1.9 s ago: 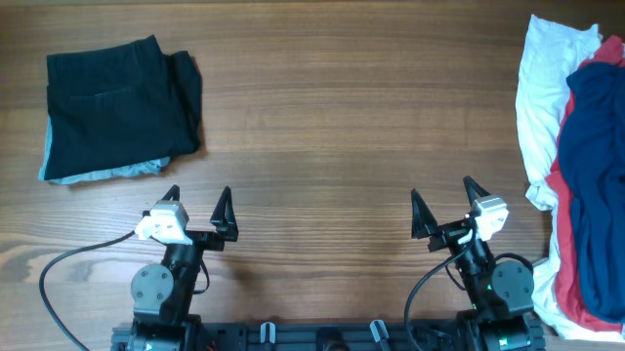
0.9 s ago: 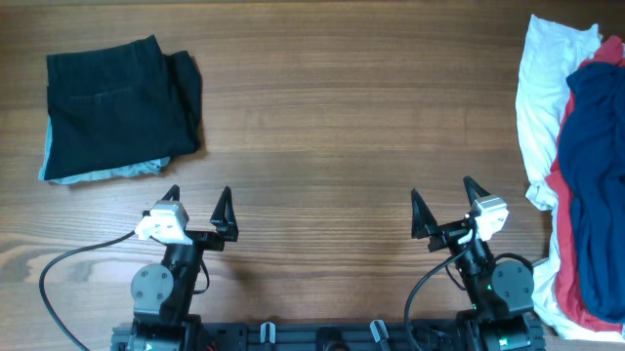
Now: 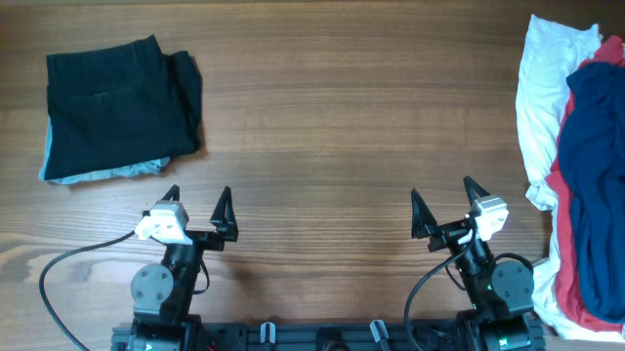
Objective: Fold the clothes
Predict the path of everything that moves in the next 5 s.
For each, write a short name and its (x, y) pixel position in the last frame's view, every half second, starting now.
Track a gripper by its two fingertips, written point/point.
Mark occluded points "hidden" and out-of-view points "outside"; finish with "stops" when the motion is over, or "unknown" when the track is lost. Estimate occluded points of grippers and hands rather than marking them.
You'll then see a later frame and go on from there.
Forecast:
blue t-shirt: (598, 183) (598, 183) (598, 183) (598, 183) (598, 183) (596, 148) (514, 149) (458, 146) (437, 144) (422, 141) (407, 137)
robot's left gripper: (176, 187)/(224, 188) (178, 191)/(225, 191) (174, 179)/(224, 171) (178, 177)/(228, 169) (178, 177)/(228, 169) (178, 177)/(228, 168) (178, 177)/(228, 168) (178, 176)/(228, 168) (214, 157)/(258, 153) (317, 189)/(354, 179) (369, 172)/(384, 168)
robot's right gripper: (416, 191)/(465, 178) (427, 191)/(474, 184) (436, 164)/(491, 165) (567, 203)/(597, 239) (573, 232)/(594, 266) (601, 195)/(601, 195) (420, 118)/(421, 118) (300, 57)/(320, 50) (479, 114)/(531, 139) (522, 138)/(573, 170) (521, 139)/(572, 171)

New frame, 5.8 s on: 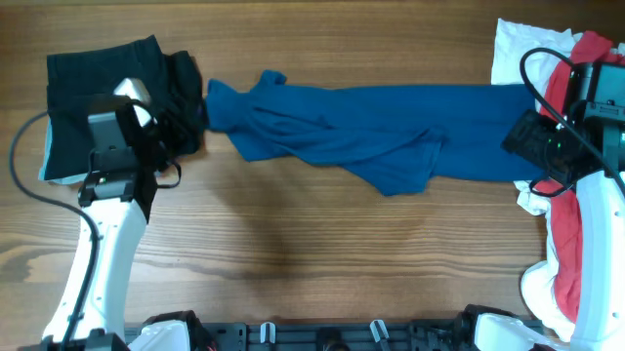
blue t-shirt: (383, 130) (381, 130) (381, 130) (381, 130) (381, 130) (381, 130) (381, 130) (381, 130) (378, 131) (366, 139) (352, 147)
robot's left gripper: (174, 133)/(206, 106) (326, 166)/(357, 150) (356, 160)/(375, 140) (373, 160)/(388, 145) (359, 175)/(379, 156) (369, 162)/(385, 145) (363, 169)/(382, 150) (355, 164)/(373, 146) (355, 148)/(359, 143) (351, 162)/(351, 162) (200, 169)/(200, 169)
robot's right gripper: (518, 140)/(570, 170) (513, 139)/(565, 169) (512, 140)/(564, 169) (513, 139)/(565, 168) (513, 139)/(565, 168) (513, 139)/(565, 168) (513, 138)/(565, 168) (513, 138)/(565, 168) (511, 138)/(563, 168) (508, 139)/(560, 167) (493, 144)/(543, 170)

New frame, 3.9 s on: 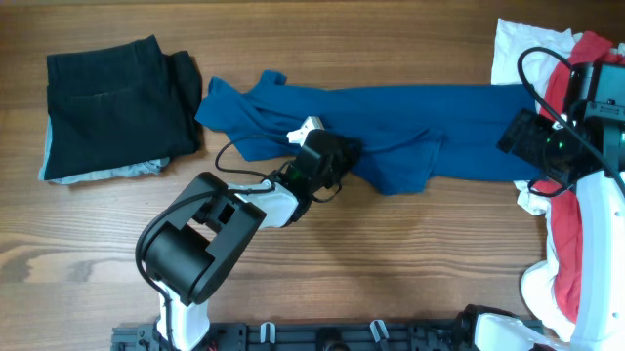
blue t-shirt: (381, 130) (368, 137) (355, 145) (340, 152) (339, 153) (332, 158) (322, 167) stops
robot's left gripper: (353, 150)/(361, 142) (360, 152)/(360, 152) (222, 172)/(222, 172) (193, 179)/(193, 179) stops
robot's right gripper: (511, 138)/(563, 168) (510, 139)/(562, 167) (498, 143)/(548, 169) (472, 142)/(516, 165) (451, 131)/(487, 151) (469, 146)/(469, 146) (485, 165)/(486, 166) (460, 129)/(479, 138) (478, 164)/(508, 183) (468, 165)/(500, 184) (464, 171)/(495, 187)

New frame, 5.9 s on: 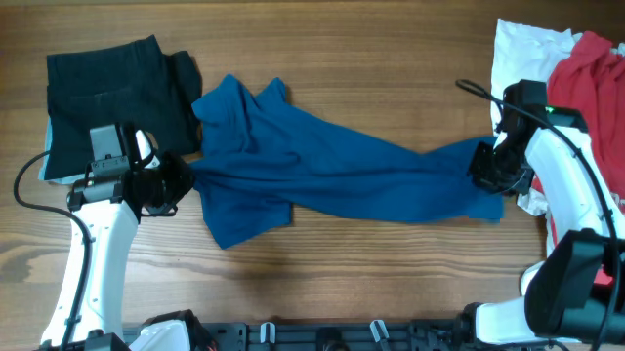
blue t-shirt: (324, 171) (330, 173) (330, 173) (330, 173) (330, 172) (332, 170) (343, 165) (350, 158) (351, 144) (350, 114) (344, 48)
robot's left gripper: (191, 178)/(191, 178) (191, 180)/(191, 180) (191, 180)/(192, 180) (191, 180)/(192, 180) (191, 180)/(192, 180) (191, 180)/(192, 180) (192, 171)/(192, 171) (148, 116)/(148, 115) (146, 99)/(146, 99) outside (201, 42)/(201, 42)
robot's right gripper: (478, 183)/(491, 188) (472, 195)/(494, 205) (474, 219)/(494, 232) (486, 222)/(509, 243) (489, 218)/(509, 236) (499, 208)/(499, 209) (514, 191)/(515, 192) (595, 138)/(596, 139) (600, 110)/(601, 111) (536, 22)/(537, 23) (577, 50)/(578, 51)

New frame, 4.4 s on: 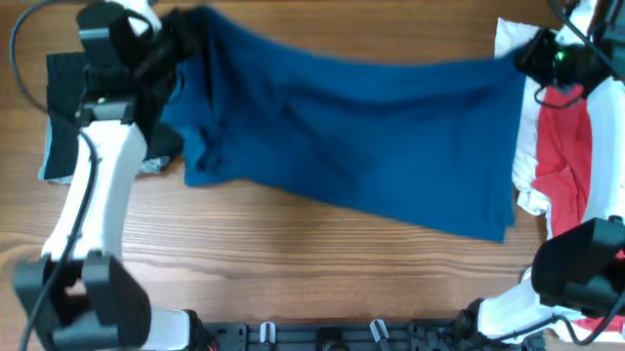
blue t-shirt: (352, 134) (342, 34) (352, 103) (357, 151) (354, 168) (350, 186) (353, 148) (352, 90) (351, 100) (350, 128) (351, 144)
robot's left gripper: (201, 7)/(201, 7) outside (225, 150)/(225, 150) (211, 220)/(212, 220) (183, 188)/(183, 188) (191, 125)/(191, 125) outside (227, 58)/(227, 58) (229, 179)/(229, 179) (196, 223)/(196, 222) (191, 224)/(192, 224)
robot's right gripper: (521, 55)/(521, 55) (593, 19)/(594, 19) (531, 139)/(532, 140) (502, 210)/(503, 211) (568, 183)/(570, 184) (515, 127)/(516, 128) outside (530, 51)/(531, 51) (502, 163)/(503, 163) (519, 201)/(520, 201) (513, 220)/(514, 221)

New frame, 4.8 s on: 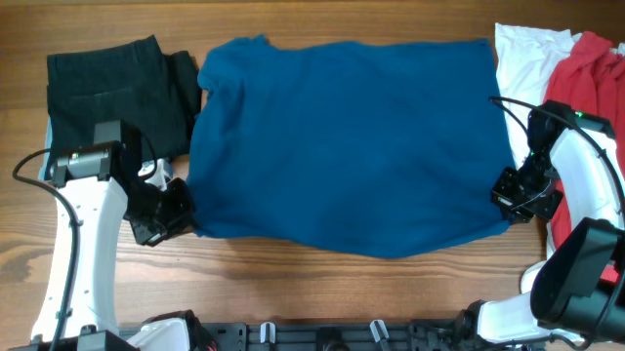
blue t-shirt: (350, 144) (353, 144) (356, 144) (356, 141) (357, 138) (357, 140) (355, 151) (352, 161) (352, 161) (356, 147) (356, 140)
robot's left gripper: (195, 228)/(195, 228) (189, 223)/(189, 223) (186, 166)/(187, 166) (215, 192)/(225, 186) (218, 204)/(230, 200) (225, 206)/(236, 202) (227, 207)/(227, 207) (215, 242)/(215, 242) (229, 262)/(229, 262) (204, 201)/(204, 201) (208, 173)/(208, 173)
robot's right gripper: (508, 221)/(509, 222) (533, 225)/(534, 225) (531, 224)/(532, 225) (528, 204)/(529, 205) (528, 204)/(529, 205) (528, 204)/(529, 205) (529, 209)/(530, 209) (548, 221)/(549, 222) (550, 222)/(550, 222) (545, 199)/(546, 200) (528, 178)/(529, 179)

